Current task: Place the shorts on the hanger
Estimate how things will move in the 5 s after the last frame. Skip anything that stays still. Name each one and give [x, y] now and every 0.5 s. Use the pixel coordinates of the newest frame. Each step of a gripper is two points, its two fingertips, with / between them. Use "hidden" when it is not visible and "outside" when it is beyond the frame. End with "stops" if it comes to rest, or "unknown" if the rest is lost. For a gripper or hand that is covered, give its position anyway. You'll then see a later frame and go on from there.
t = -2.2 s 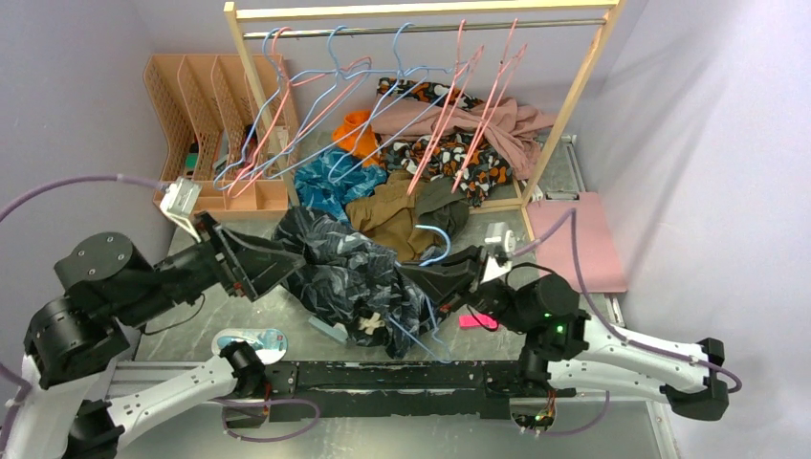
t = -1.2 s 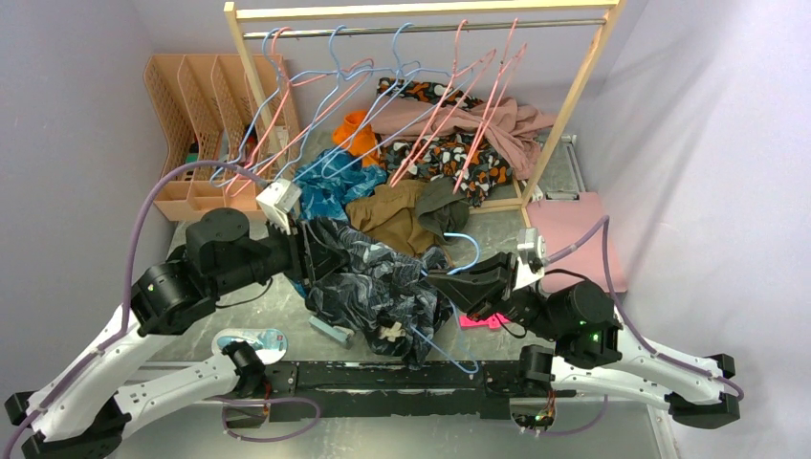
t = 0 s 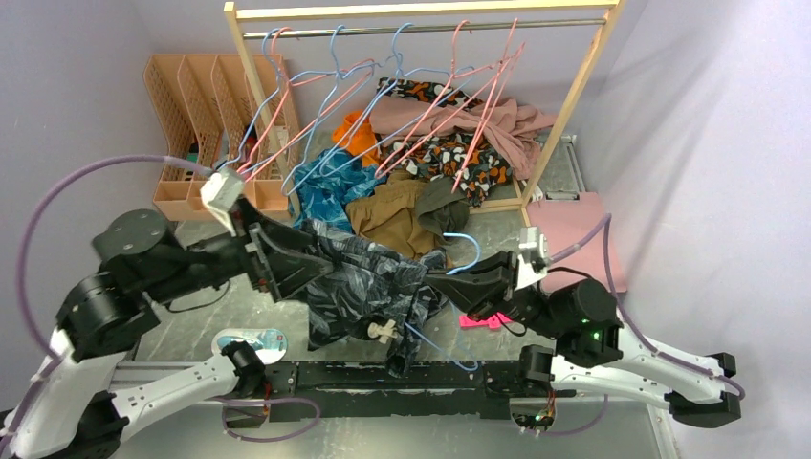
dark patterned shorts: [370, 289] [367, 299] [363, 312] [358, 321] [358, 325] stops
light blue wire hanger: [427, 302] [424, 309] [420, 315] [416, 319] [412, 321] [405, 318] [400, 312] [400, 312] stops
robot's left gripper: [315, 238]/[333, 264] [290, 196]/[304, 249] [381, 241]/[375, 292] [395, 281]/[391, 328] [389, 295]/[388, 319] [382, 311]/[382, 313] [379, 308]/[379, 309] [383, 305]/[383, 308] [397, 299]/[397, 307] [403, 293]/[403, 314] [393, 277]/[390, 328]
robot's right gripper: [425, 273]/[425, 273] [431, 279]/[431, 278] [418, 294]/[418, 293] [415, 297]/[416, 296] [406, 303]/[407, 303] [400, 312]/[402, 298] [402, 289]/[406, 271] [396, 278]/[396, 277] [392, 276]/[392, 275] [389, 279]/[390, 278] [390, 283]/[390, 282]

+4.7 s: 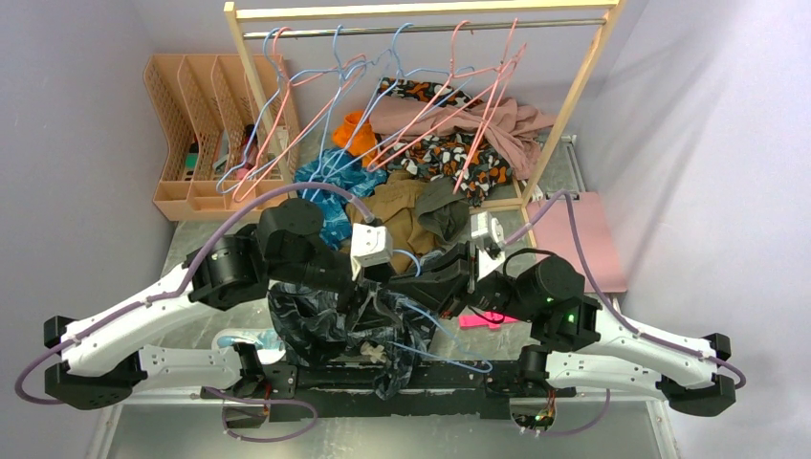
robot's left gripper: [402, 285]/[401, 325] [371, 264]/[369, 320] [374, 288]/[375, 330] [390, 305]/[390, 319] [386, 282]/[386, 325] [370, 306]/[370, 310] [375, 303]/[375, 304] [376, 297]/[376, 298] [370, 291]/[370, 293] [381, 292]/[381, 294] [396, 288]/[396, 305]

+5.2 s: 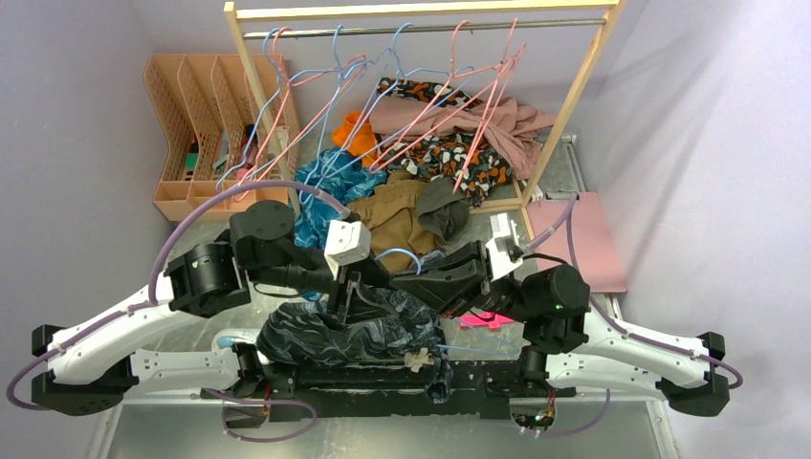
robot's left gripper: [400, 288]/[398, 313] [410, 304]/[409, 314] [408, 281]/[405, 329] [364, 279]/[363, 325] [375, 308]/[375, 312] [386, 298]/[386, 309] [402, 299]/[400, 318] [387, 280]/[382, 330] [375, 294]/[375, 325] [388, 310]/[388, 318] [399, 314]/[399, 317]

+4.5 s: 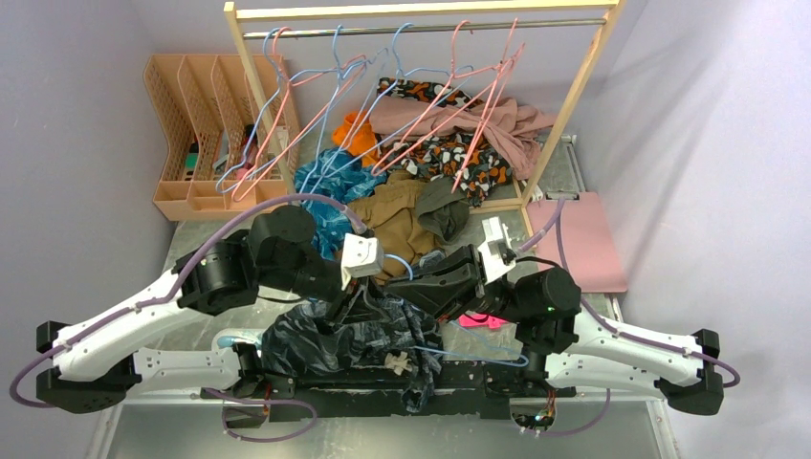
dark patterned shorts: [355, 341] [356, 342] [345, 329] [331, 314] [322, 301] [317, 293] [318, 291] [327, 299] [334, 307] stops
light blue wire hanger: [412, 320] [412, 317] [370, 298] [326, 274] [318, 245] [318, 229] [315, 225] [322, 244] [332, 266] [337, 279] [335, 286]
robot's left gripper: [390, 308]/[389, 319] [399, 315]/[399, 317] [372, 293]/[372, 295] [302, 274]/[303, 276] [301, 247]/[302, 249] [303, 230]/[304, 232] [304, 229]/[305, 230] [306, 244]/[307, 245] [311, 284]/[311, 286] [325, 296]/[325, 298] [311, 286]/[312, 288]
robot's right gripper: [386, 283]/[386, 282] [387, 282]/[387, 281] [400, 293]/[403, 252] [431, 280]/[442, 250] [381, 301]/[401, 285] [366, 315]/[387, 297] [379, 294]/[382, 292] [419, 267]/[419, 267] [451, 250]/[451, 250] [465, 244]/[465, 244] [461, 249]/[461, 249]

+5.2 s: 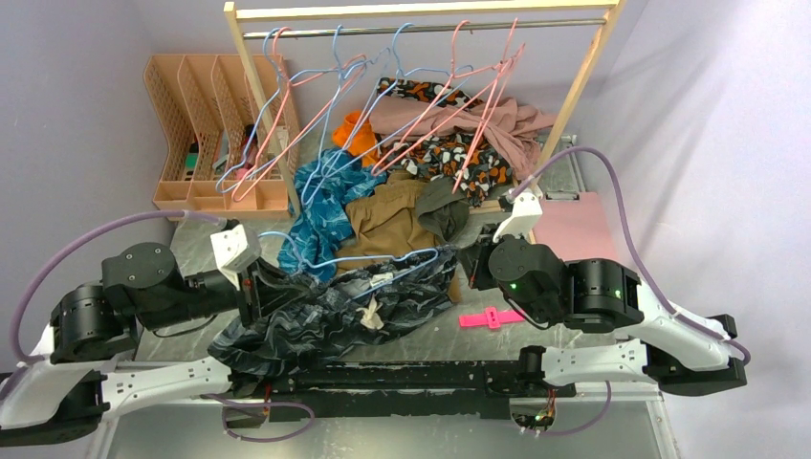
dark patterned shorts: [332, 314] [345, 309] [360, 302] [351, 315] [342, 308] [346, 308] [347, 305] [345, 302] [348, 307] [352, 317] [361, 326]
light blue wire hanger: [328, 283] [351, 286] [370, 292] [340, 292] [321, 284] [333, 275] [337, 273] [344, 267] [348, 277] [353, 296] [356, 306]
robot's left gripper: [309, 285]/[310, 287] [323, 288]/[324, 289] [354, 295]/[355, 296] [331, 292]/[331, 294] [312, 285]/[312, 287] [318, 274]/[319, 276] [323, 274]/[324, 276] [330, 271]/[331, 273] [341, 279]/[342, 280] [340, 297]/[341, 299] [345, 307]/[345, 309]
robot's right gripper: [460, 251]/[460, 251] [454, 246]/[454, 246] [383, 220]/[383, 220] [376, 238]/[403, 219] [407, 258]/[431, 236] [384, 253]/[412, 238] [393, 246]/[396, 245] [365, 252]/[365, 252] [345, 274]/[345, 274] [365, 290]/[377, 273] [377, 276]/[389, 249]

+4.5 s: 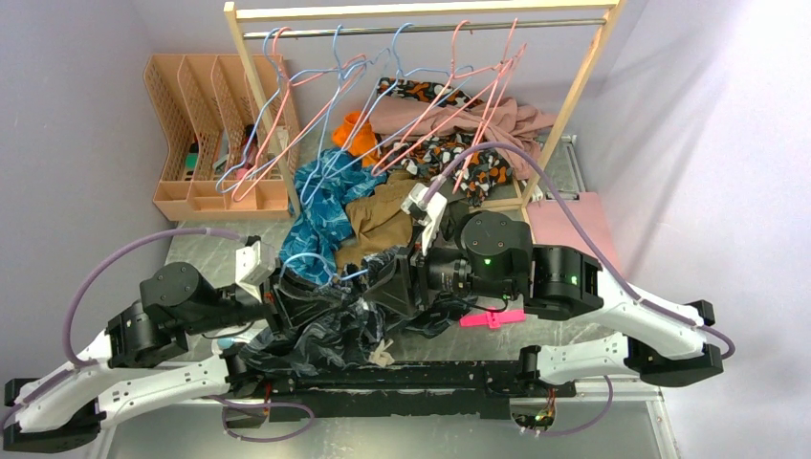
dark patterned shorts: [352, 318] [361, 327] [370, 335] [368, 342] [358, 339] [360, 334] [363, 330] [365, 329] [365, 329] [366, 327] [370, 324]
light blue wire hanger: [354, 298] [356, 306] [359, 315] [358, 322] [361, 317] [367, 308] [373, 299] [371, 294] [369, 296] [370, 299] [372, 305]
robot's left gripper: [341, 298]/[341, 299] [346, 309]/[346, 311] [352, 316]/[353, 317] [345, 306]/[346, 316] [315, 295]/[315, 297] [274, 262]/[280, 289] [289, 276]/[297, 294] [309, 286]/[337, 302] [323, 281]/[340, 286] [331, 275]/[332, 275] [353, 271]/[354, 272]
robot's right gripper: [365, 292]/[377, 274] [377, 275]/[389, 248] [344, 301]/[353, 279] [352, 294]/[352, 294] [355, 285]/[355, 285] [377, 279]/[377, 279] [387, 278]/[388, 277] [384, 272]/[384, 272] [383, 275]/[383, 275] [386, 275]/[387, 275] [379, 289]/[379, 288]

